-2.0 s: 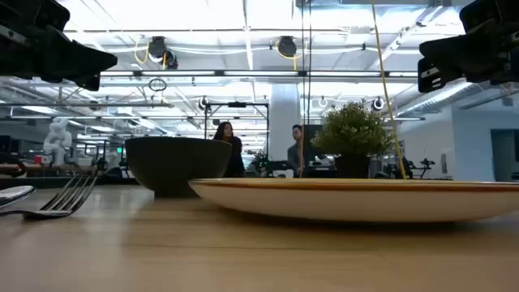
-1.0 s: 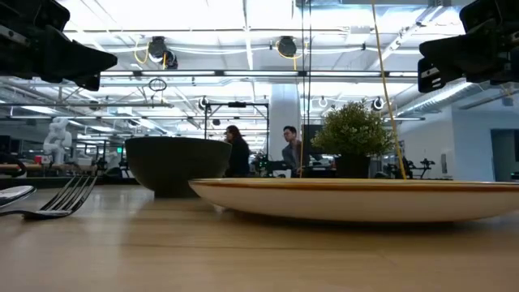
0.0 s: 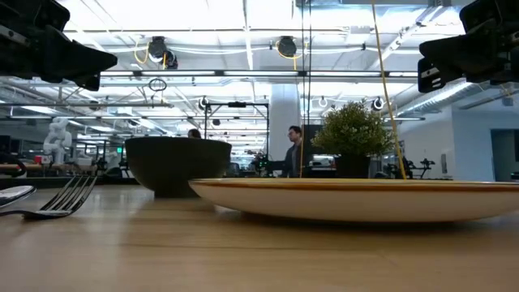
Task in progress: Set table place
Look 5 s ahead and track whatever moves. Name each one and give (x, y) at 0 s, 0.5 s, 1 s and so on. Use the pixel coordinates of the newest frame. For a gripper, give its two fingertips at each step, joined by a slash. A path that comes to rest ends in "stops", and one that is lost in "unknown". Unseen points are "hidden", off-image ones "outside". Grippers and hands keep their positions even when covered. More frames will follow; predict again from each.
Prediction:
robot's left gripper: (117, 61)/(115, 59) (117, 61)/(115, 59) (117, 61)/(115, 59) (118, 58)/(115, 57) (118, 32)/(116, 29) (117, 28)/(117, 28) (120, 36)/(120, 36) (138, 34)/(138, 34) (158, 94)/(158, 94) (177, 122)/(177, 122) (181, 127)/(181, 127)
robot's right gripper: (428, 65)/(428, 65) (427, 65)/(427, 65) (427, 65)/(427, 65) (427, 65)/(427, 65) (427, 63)/(427, 63) (427, 51)/(427, 51) (426, 53)/(426, 53) (426, 54)/(426, 54) (419, 63)/(419, 63) (418, 65)/(418, 65) (418, 69)/(418, 69)

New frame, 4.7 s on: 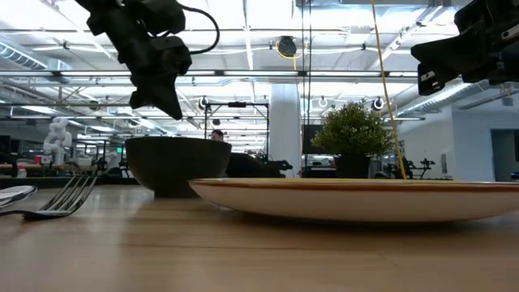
robot's left gripper: (183, 121)/(183, 121) (176, 128)/(176, 128) (176, 137)/(176, 137) (176, 141)/(176, 141) (176, 142)/(176, 139) (176, 144)/(175, 138) (180, 145)/(180, 140) (184, 150)/(184, 143) (178, 165)/(177, 161) (175, 171)/(174, 167) (178, 171)/(178, 168)

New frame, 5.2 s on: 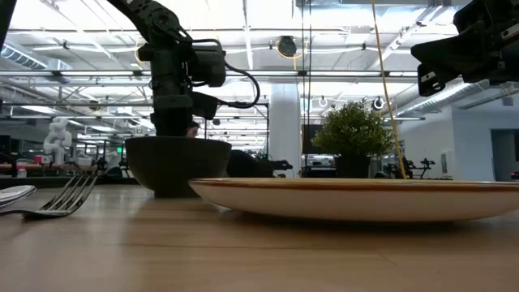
dark green bowl: (178, 165) (174, 166) (160, 158) (187, 115) (178, 43) (156, 34) (132, 30) (134, 26) (128, 35) (101, 54) (88, 58)
robot's left gripper: (178, 171)/(177, 169) (177, 169)/(177, 169) (168, 159)/(168, 159) (194, 123)/(194, 123) (194, 71)/(194, 70) (173, 60)/(173, 60) (153, 61)/(153, 61) (147, 71)/(146, 71) (155, 73)/(155, 73) (126, 89)/(126, 89) (122, 99)/(122, 98)

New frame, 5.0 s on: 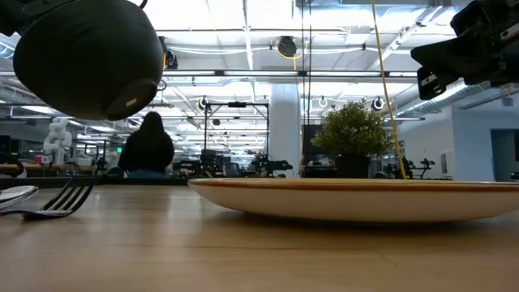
dark green bowl: (88, 58) (102, 22) (139, 21) (194, 30) (237, 30) (268, 43) (297, 61) (299, 63) (294, 90) (281, 129) (279, 136)
robot's left gripper: (122, 99)/(122, 98) (148, 63)/(148, 63) (182, 57)/(182, 56) (231, 40)/(231, 40) (263, 64)/(263, 64) (283, 82)/(283, 82) (306, 98)/(306, 98) (304, 105)/(304, 105) (304, 123)/(304, 123) (290, 149)/(290, 148) (287, 156)/(287, 156)

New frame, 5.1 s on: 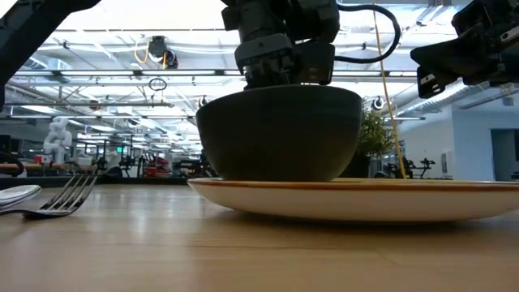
dark green bowl: (279, 136) (294, 142) (298, 143) stops
robot's left gripper: (288, 156)/(288, 156) (300, 154)/(300, 153) (302, 154)/(302, 152) (304, 153)/(304, 152) (303, 153)/(303, 152) (303, 154)/(303, 151) (304, 156)/(304, 149) (301, 126)/(299, 116) (283, 59)/(283, 47) (274, 57)/(273, 46) (242, 53)/(242, 52)

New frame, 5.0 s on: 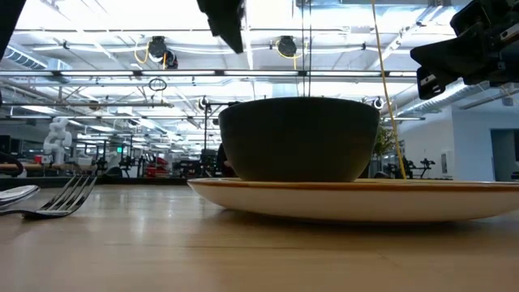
robot's left gripper: (242, 53)/(242, 52) outside (216, 1)/(216, 1) (192, 25)/(192, 25) (155, 82)/(155, 81) (117, 98)/(117, 98) (108, 103)/(108, 103) (109, 14)/(109, 14) (88, 59)/(88, 59) (85, 61)/(85, 61) (112, 5)/(112, 5)

